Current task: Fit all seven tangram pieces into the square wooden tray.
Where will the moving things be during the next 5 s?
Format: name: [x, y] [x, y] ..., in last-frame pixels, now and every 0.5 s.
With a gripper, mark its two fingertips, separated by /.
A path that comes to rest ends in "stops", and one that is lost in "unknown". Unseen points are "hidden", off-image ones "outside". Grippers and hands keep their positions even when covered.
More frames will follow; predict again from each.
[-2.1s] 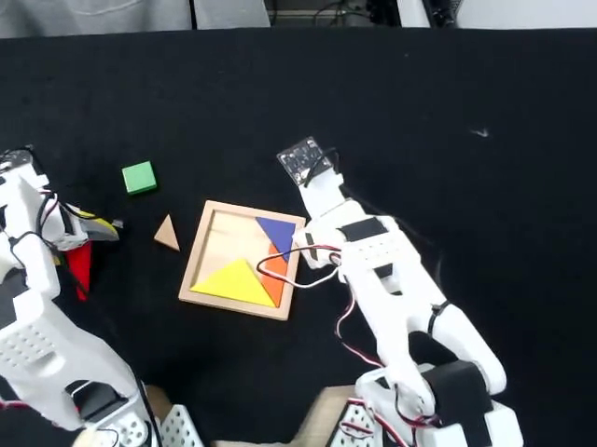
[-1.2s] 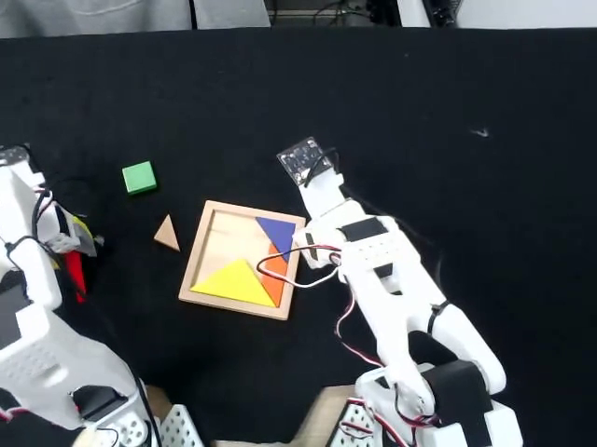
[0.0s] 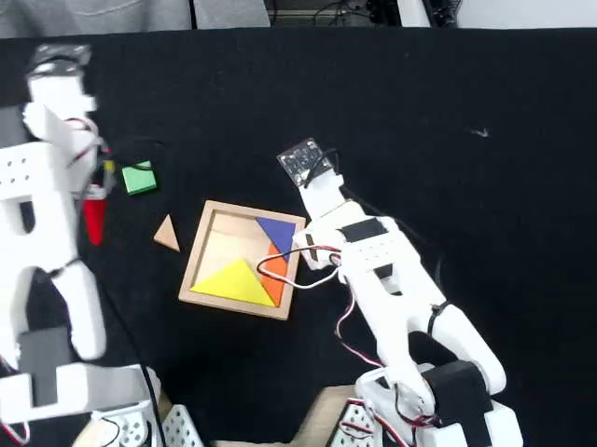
red large triangle: [94, 205] [189, 223] [210, 240] [205, 246] [199, 252] [189, 261] [191, 259] [198, 259] [204, 260] stops
square wooden tray: [243, 261] [243, 261] [243, 261] [243, 261] [242, 261] [230, 264] stops
orange parallelogram: [274, 275] [274, 275] [274, 275] [274, 275] [274, 275] [262, 274] stops
purple medium triangle: [279, 234] [279, 234] [279, 234] [279, 234] [278, 234] [263, 235] stops
left gripper: [88, 198]/[105, 193] [184, 217]/[202, 218] [202, 234]/[221, 235] [197, 239]/[216, 240] [192, 244]/[210, 245] [182, 252]/[201, 253] [182, 252]/[223, 249] [197, 236]/[244, 235] [207, 224]/[247, 223] [214, 230]/[233, 231] [232, 237]/[248, 241]
right gripper: [334, 269]/[348, 262] [354, 263]/[368, 256] stops

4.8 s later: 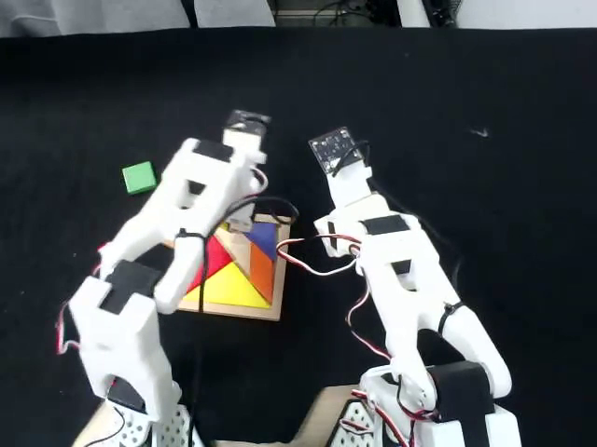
tan small triangle: [167, 235] [167, 235] [167, 235] [167, 235] [167, 235] [167, 235] [167, 235] [167, 236] [159, 251] [159, 251] [162, 248]
left gripper: [227, 231]/[244, 233] [240, 247]/[253, 252] [232, 256]/[246, 261] [190, 227]/[207, 224] [161, 234]/[191, 224] [146, 244]/[185, 230] [147, 243]/[185, 230] [149, 241]/[180, 234] [146, 247]/[166, 238] [144, 266]/[190, 250] [152, 256]/[183, 247]

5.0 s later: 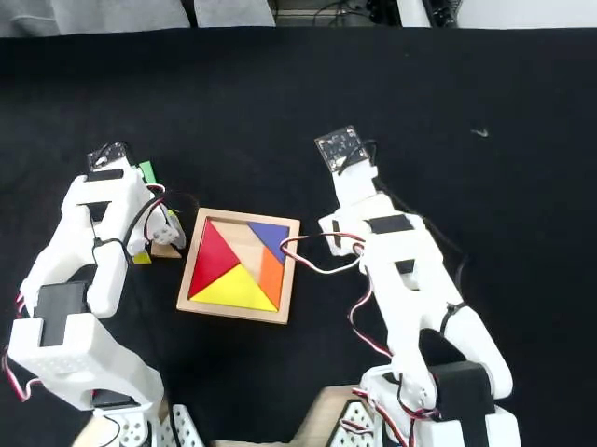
red large triangle: [212, 260] [212, 260] [212, 260] [212, 260] [212, 260] [212, 260] [212, 260] [213, 259] [219, 259] [226, 258] [226, 258]
tan small triangle: [162, 248] [163, 247] [163, 247] [162, 247] [173, 248] [237, 257] [249, 264] [251, 264] [258, 264] [267, 264] [267, 265]
square wooden tray: [238, 266] [238, 266] [238, 266] [238, 266] [238, 266] [238, 266] [238, 266] [239, 266] [246, 267] [253, 268] [253, 268]
orange parallelogram: [271, 277] [271, 277] [271, 277] [271, 277] [271, 277] [271, 277] [271, 277] [272, 278] [278, 281] [285, 283] [285, 283]
purple medium triangle: [273, 237] [273, 237] [273, 237] [273, 237] [273, 237] [273, 237] [273, 237] [275, 238] [283, 241] [291, 243] [291, 243]
left gripper: [152, 256]/[183, 247] [153, 256]/[183, 246] [153, 255]/[181, 245] [152, 252]/[172, 241] [163, 251]/[182, 242] [229, 252]/[247, 258] [239, 258]/[259, 269] [238, 258]/[264, 268] [230, 243]/[271, 249] [223, 231]/[272, 234] [219, 237]/[263, 242]

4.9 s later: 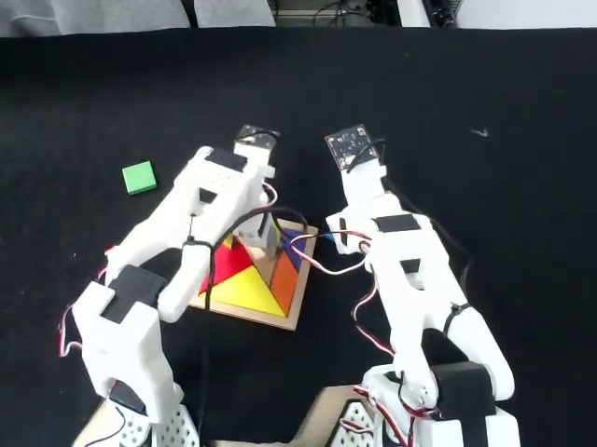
green square: [139, 178] hidden [139, 178] [135, 179] [125, 178] [132, 177] [183, 182] [228, 217] [259, 245] stops
left gripper: [232, 249]/[274, 258] [166, 189]/[220, 177] [129, 185]/[188, 158] [124, 183]/[179, 155] [117, 182]/[167, 162] [124, 178]/[144, 172] [175, 180]/[196, 180] [220, 213]/[240, 222] [249, 238]/[269, 252] [251, 240]/[271, 254] [250, 240]/[273, 256]

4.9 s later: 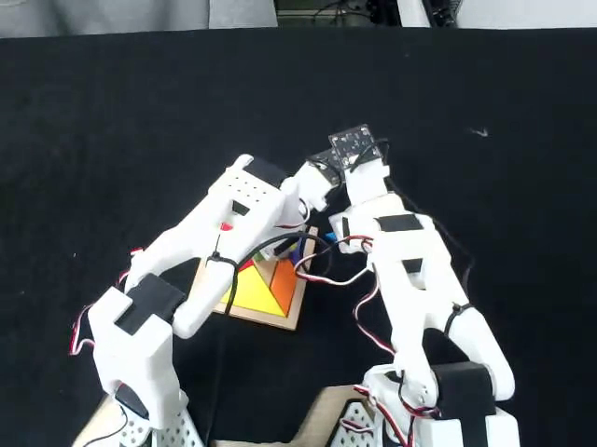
red large triangle: [226, 258] [232, 263] [236, 265] [236, 265] [236, 265] [236, 265] [231, 265] [222, 265] stops
tan small triangle: [267, 265] [272, 277] [275, 284] [275, 284] [275, 284] [275, 284] [271, 281] [265, 275] stops
green square: [261, 246] [266, 253] [269, 257] [271, 256] [271, 257] [271, 257] [266, 255] [257, 251] stops
square wooden tray: [253, 268] [258, 276] [261, 280] [261, 280] [261, 280] [261, 280] [257, 278] [250, 274] stops
orange parallelogram: [285, 283] [288, 294] [290, 301] [290, 301] [290, 301] [290, 301] [287, 296] [282, 289] stops
purple medium triangle: [291, 243] [299, 254] [303, 260] [303, 260] [303, 260] [303, 260] [297, 255] [287, 247] stops
left gripper: [251, 239]/[271, 254] [247, 243]/[277, 265] [241, 234]/[275, 258] [238, 223]/[269, 245] [222, 219]/[262, 241] [172, 220]/[212, 231] [142, 252]/[158, 247] [144, 259]/[159, 252] stops
right gripper: [366, 257]/[380, 251] [366, 257]/[380, 251] [366, 257]/[380, 251] [366, 257]/[380, 251] [367, 259]/[381, 253] [363, 273]/[377, 267] [344, 277]/[359, 269] [337, 257]/[349, 242] [361, 256]/[365, 225] [356, 254]/[357, 222] [351, 253]/[348, 225]

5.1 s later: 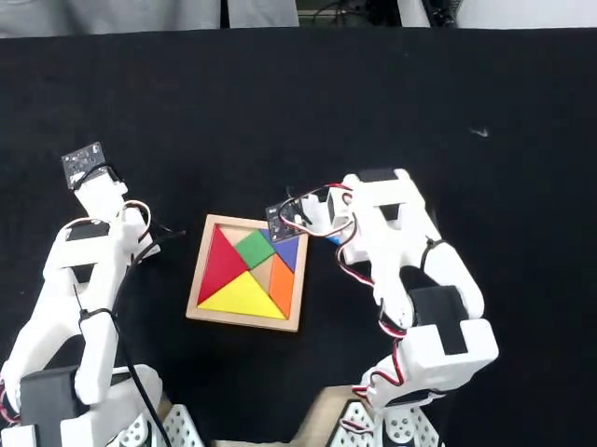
blue small triangle: [341, 237] [340, 235] hidden hidden hidden hidden hidden hidden [232, 221] [233, 225] [234, 229]
left gripper: [141, 258]/[155, 251] [141, 258]/[155, 251] [129, 266]/[143, 259] [108, 275]/[121, 266] [100, 277]/[112, 267] [100, 277]/[112, 267] [100, 277]/[112, 267] [100, 277]/[112, 267] [103, 276]/[116, 267] [121, 276]/[134, 268] [138, 275]/[153, 269]
right gripper: [351, 253]/[346, 225] [347, 248]/[344, 226] [305, 244]/[305, 225] [253, 238]/[254, 220] [234, 237]/[236, 220] [232, 242]/[234, 224] [231, 239]/[235, 220] [227, 233]/[237, 210] [237, 213]/[251, 191] [276, 223]/[290, 205] [315, 233]/[329, 219]

